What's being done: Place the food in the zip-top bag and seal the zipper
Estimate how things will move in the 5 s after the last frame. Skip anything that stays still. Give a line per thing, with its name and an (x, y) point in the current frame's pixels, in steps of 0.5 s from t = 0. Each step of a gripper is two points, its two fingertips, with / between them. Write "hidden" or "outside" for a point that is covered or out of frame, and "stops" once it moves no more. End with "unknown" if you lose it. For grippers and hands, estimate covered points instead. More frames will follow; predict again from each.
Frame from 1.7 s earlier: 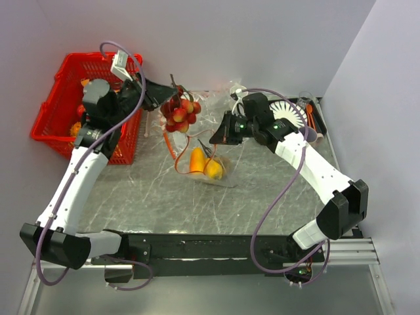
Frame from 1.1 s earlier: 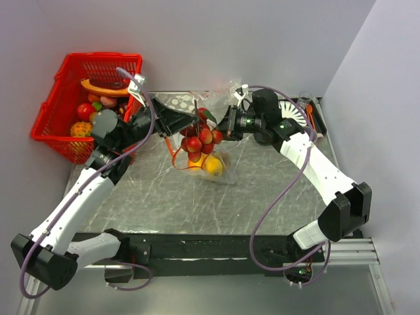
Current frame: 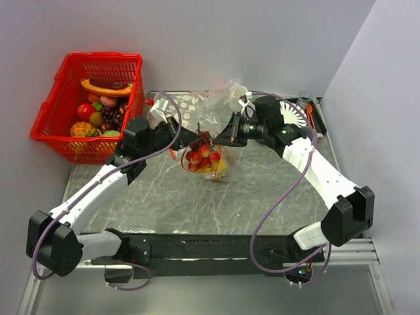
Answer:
red lychee bunch: (203, 154) (205, 152) (205, 152) (206, 154) (210, 157) (214, 158) (212, 157) (210, 155) (210, 154) stops
clear zip-top bag with orange zipper: (207, 157) (210, 156) (208, 157) (211, 158) (216, 158) (221, 156) (220, 156) (219, 156) (219, 155) (220, 154) (215, 153)
yellow bell pepper: (218, 169) (222, 167) (217, 171) (220, 171) (227, 168) (234, 161) (231, 162) (228, 163) (229, 165) (229, 166) (222, 168)
orange mango: (205, 165) (209, 163) (205, 165) (208, 167) (215, 164) (222, 159) (220, 159) (218, 158) (219, 158) (220, 159) (215, 160)
brown longan bunch: (225, 161) (230, 159) (224, 163) (227, 164) (233, 160) (240, 153) (238, 154) (236, 155) (238, 157) (240, 158) (233, 161)
robot's left gripper: (200, 136)/(200, 136) (204, 136)/(204, 136) (207, 135)/(207, 135) (209, 138)/(209, 138) (212, 143)/(212, 143) (217, 147)/(217, 147) (218, 150)/(222, 152) (210, 142)/(225, 147) (181, 146)/(194, 146) (177, 157)/(188, 154) (187, 158)/(187, 158)
robot's right gripper: (214, 142)/(214, 142) (214, 143)/(214, 143) (213, 143)/(213, 143) (213, 143)/(213, 143) (216, 143)/(216, 143) (221, 137)/(221, 137) (220, 135)/(220, 135) stops

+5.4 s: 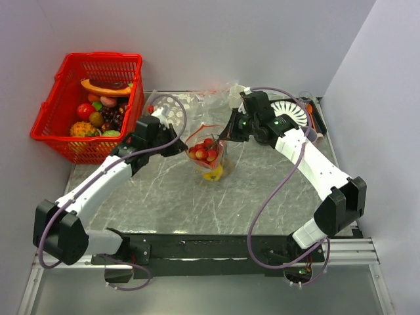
red lychee bunch: (204, 151) (207, 148) (215, 142) (192, 143) (214, 156) (204, 154) (205, 155) (207, 157) (205, 158) (205, 161) (203, 162)
clear zip-top bag with orange zipper: (208, 152) (208, 150) (223, 143) (194, 146) (213, 158) (203, 155) (203, 155) (205, 158) (204, 159) stops
yellow bell pepper: (213, 172) (209, 170) (239, 150) (183, 169) (222, 182) (205, 179) (206, 177) (211, 181) (209, 181) (212, 184) (207, 183)
orange mango: (209, 162) (207, 160) (229, 147) (173, 153) (206, 171) (194, 169) (196, 169) (199, 172) (198, 172) (201, 174) (196, 173)
brown longan bunch: (222, 166) (216, 161) (242, 139) hidden (224, 169) (210, 169) (211, 168) (214, 171) (213, 172) (216, 174) (211, 173)
robot's left gripper: (187, 147)/(187, 147) (194, 145)/(194, 145) (199, 155)/(199, 155) (196, 130)/(196, 130) (196, 142)/(196, 142) (195, 147)/(195, 147) (198, 150)/(198, 150) stops
robot's right gripper: (221, 137)/(221, 137) (225, 133)/(225, 133) (221, 124)/(221, 124) (218, 133)/(218, 133) (215, 137)/(215, 137) (213, 141)/(213, 141) (213, 142)/(213, 142) (213, 142)/(213, 142) (212, 142)/(212, 142) (205, 146)/(205, 146) (204, 148)/(204, 148)

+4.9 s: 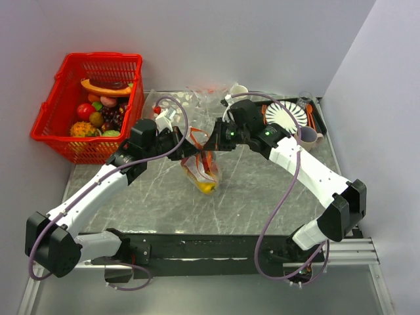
red lychee bunch: (203, 161) (205, 162) (204, 161) (204, 161) (202, 159) (199, 159) (198, 159) (198, 159) (199, 159) (199, 158) (198, 150)
clear zip-top bag with orange zipper: (201, 161) (204, 163) (203, 162) (204, 162) (203, 160) (201, 161) (201, 161) (201, 161) (201, 161) (200, 160) (198, 152)
yellow bell pepper: (206, 183) (211, 185) (208, 183) (209, 185) (208, 183) (207, 183) (207, 183) (207, 183) (207, 183) (206, 181) (203, 169)
orange mango: (195, 173) (200, 174) (198, 173) (199, 174) (201, 174) (202, 174) (203, 175) (203, 175) (204, 173) (203, 170) (207, 149)
brown longan bunch: (211, 173) (215, 174) (213, 173) (214, 174) (212, 172) (212, 172) (212, 172) (212, 172) (211, 172) (211, 170) (210, 163)
robot's left gripper: (199, 151)/(199, 151) (199, 151)/(199, 151) (198, 151)/(198, 151) (199, 151)/(199, 151) (186, 150)/(186, 150) (185, 154)/(185, 154) (185, 154)/(185, 154) (185, 154)/(185, 154) (185, 154)/(185, 154) (187, 152)/(188, 152) (176, 142)/(193, 144)
robot's right gripper: (204, 148)/(204, 148) (204, 148)/(204, 148) (206, 149)/(206, 149) (207, 149)/(207, 149) (211, 142)/(211, 142) (206, 133)/(214, 133) (189, 127)/(199, 122) (191, 133)/(200, 128) (193, 133)/(193, 133) (193, 129)/(193, 129) (198, 122)/(198, 122)

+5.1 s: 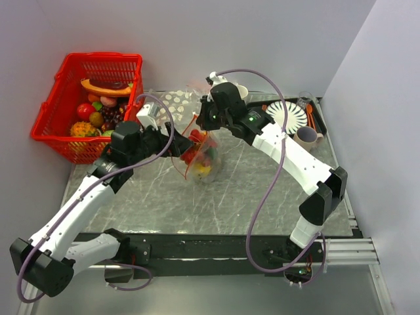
red lychee bunch: (198, 148) (195, 151) (194, 154) (193, 157) (193, 158) (189, 159) (189, 163) (187, 167) (192, 178) (192, 180) (196, 180)
clear zip-top bag with orange zipper: (198, 151) (194, 151) (194, 154) (194, 155) (193, 156) (190, 158) (191, 163) (190, 168) (194, 175) (194, 178) (199, 180)
yellow bell pepper: (202, 167) (196, 169) (198, 172) (191, 171) (184, 169) (185, 169) (186, 170) (185, 170) (192, 175) (193, 178) (196, 180)
orange mango: (208, 146) (210, 141) (207, 143) (194, 142) (187, 140) (192, 139) (197, 141) (200, 145) (213, 159) (216, 166) (228, 176)
brown longan bunch: (210, 161) (207, 162) (208, 164) (202, 163) (197, 162) (196, 163) (197, 165) (197, 167) (211, 175) (213, 182) (216, 191)
robot's left gripper: (175, 140)/(192, 142) (175, 128)/(193, 131) (184, 130)/(193, 132) (190, 130)/(190, 130) (188, 129)/(188, 129) (187, 131)/(187, 131) (188, 133)/(188, 133) (191, 140)/(191, 140) (197, 147)/(197, 147) (198, 150)/(198, 150) (189, 142)/(196, 157)
robot's right gripper: (198, 121)/(198, 121) (198, 126)/(198, 126) (196, 125)/(196, 125) (195, 127)/(198, 127) (216, 121)/(220, 121) (224, 124)/(227, 124) (222, 123)/(227, 122) (216, 138)/(223, 129) (214, 154)/(217, 138) (203, 154)/(203, 154) (204, 155)/(204, 155)

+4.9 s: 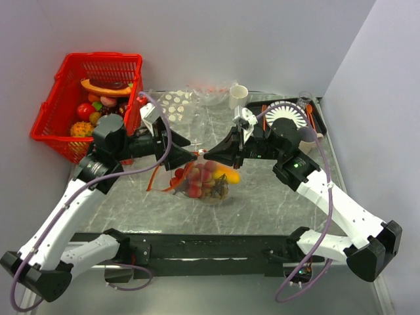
red lychee bunch: (195, 180) (200, 183) (200, 184) (199, 184) (193, 180) (194, 177) (204, 172) (214, 166) (228, 154) (238, 152) (236, 155)
clear zip-top bag with orange zipper: (198, 179) (206, 183) (205, 184) (203, 183) (197, 180) (198, 177) (207, 170) (217, 163) (232, 151) (243, 149) (243, 157)
yellow bell pepper: (196, 179) (203, 185) (203, 186) (201, 185) (195, 181) (194, 179) (200, 175) (206, 171) (216, 167) (229, 167) (225, 166)
orange mango: (227, 175) (232, 188) (233, 188) (231, 185) (225, 179) (226, 176) (234, 173) (242, 169) (255, 156) (267, 159) (259, 173)
brown longan bunch: (216, 190) (219, 202) (219, 203) (217, 200) (212, 193) (213, 190) (220, 187) (227, 185) (240, 171) (249, 172) (243, 176)
robot's left gripper: (190, 143)/(197, 156) (189, 140)/(193, 159) (198, 141)/(199, 160) (204, 149)/(204, 159) (203, 153)/(203, 153) (203, 152)/(203, 152) (204, 151)/(204, 151) (204, 150)/(205, 150) (205, 150)/(205, 150) (202, 150)/(202, 150) (204, 138)/(204, 139)
robot's right gripper: (204, 155)/(204, 155) (205, 160)/(205, 160) (204, 160)/(204, 160) (203, 160)/(203, 160) (203, 162)/(203, 155) (199, 157)/(199, 157) (210, 150)/(210, 150) (234, 128)/(234, 128) (262, 115)/(262, 115) (275, 116)/(275, 116) (274, 132)/(274, 132)

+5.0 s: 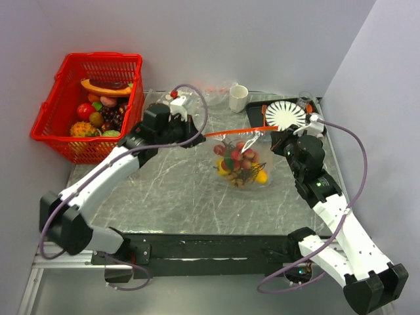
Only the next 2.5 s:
red lychee bunch: (236, 156) (253, 139) (268, 136) (269, 134) (269, 130) (269, 130)
clear zip-top bag with orange zipper: (242, 157) (260, 142) (274, 139) (273, 137) (272, 133) (272, 133)
yellow bell pepper: (224, 167) (240, 147) (256, 143) stops
orange mango: (259, 173) (268, 161) (283, 159) (282, 157) stops
brown longan bunch: (243, 177) (253, 160) (268, 157) (266, 155) stops
robot's left gripper: (204, 139)/(204, 139) (231, 111)/(232, 111) (244, 110)/(245, 110) (238, 103)/(251, 103) (195, 103)/(215, 106) (173, 155)/(192, 158)
robot's right gripper: (273, 132)/(273, 132) (296, 128)/(296, 128) (306, 126)/(306, 126) (307, 115)/(320, 129) (302, 109)/(320, 124) (275, 142)/(292, 155)

